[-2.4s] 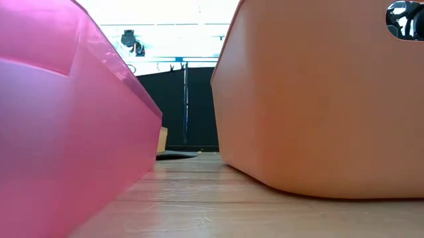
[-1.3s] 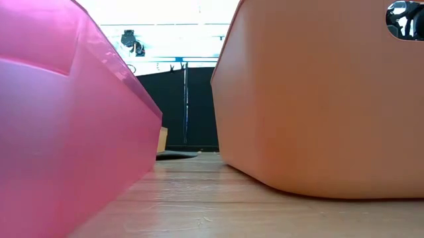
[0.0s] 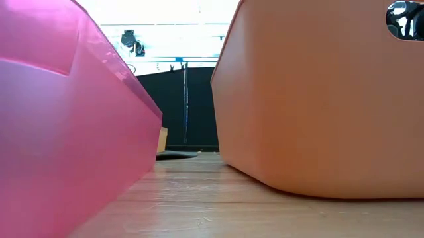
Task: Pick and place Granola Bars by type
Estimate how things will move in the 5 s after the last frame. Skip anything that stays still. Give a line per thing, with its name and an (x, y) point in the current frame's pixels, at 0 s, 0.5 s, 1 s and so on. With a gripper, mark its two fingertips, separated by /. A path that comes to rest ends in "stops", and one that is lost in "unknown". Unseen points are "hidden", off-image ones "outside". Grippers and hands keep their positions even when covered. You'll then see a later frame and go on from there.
black robot gripper: outside outside (148, 38)/(150, 24) (147, 26)/(142, 15) (114, 23)/(121, 10) (81, 20)/(100, 5) (76, 28)/(97, 13) (80, 38)/(101, 23) (90, 54)/(110, 38) (70, 96)/(89, 82) (70, 95)/(89, 81)

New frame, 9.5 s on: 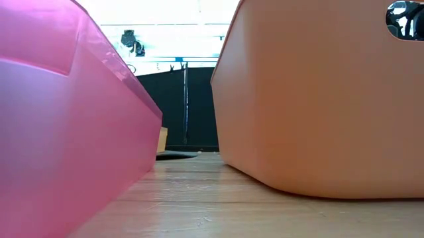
wrapped granola bar: hidden hidden (126, 71) (113, 140) (112, 163) stops
black robot gripper: outside (70, 36)/(81, 30) (111, 69)/(122, 63) (92, 119)/(116, 112) (63, 91)/(89, 84) (46, 52)/(74, 45) outside outside outside outside outside

